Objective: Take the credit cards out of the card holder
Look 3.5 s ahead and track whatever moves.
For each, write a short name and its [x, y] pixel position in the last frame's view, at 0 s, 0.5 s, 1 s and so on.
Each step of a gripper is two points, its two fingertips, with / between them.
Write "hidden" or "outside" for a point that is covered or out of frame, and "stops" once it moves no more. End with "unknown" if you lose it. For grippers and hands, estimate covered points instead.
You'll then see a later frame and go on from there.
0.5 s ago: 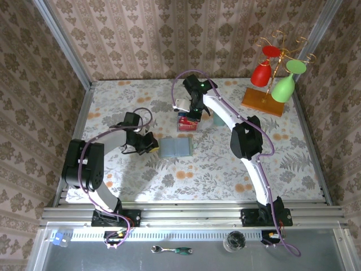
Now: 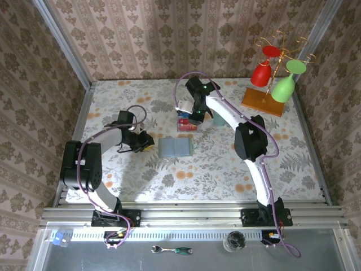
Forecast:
robot's left gripper: [152, 146]/[154, 145] [130, 144]/[143, 137] [108, 139]/[127, 134] [104, 132]/[123, 130] [108, 132]/[127, 131] [110, 129]/[129, 129] stops
robot's right gripper: [193, 122]/[194, 119] [201, 127]/[211, 111] [226, 130]/[244, 122] [236, 125]/[256, 122] [241, 125]/[261, 125] stops

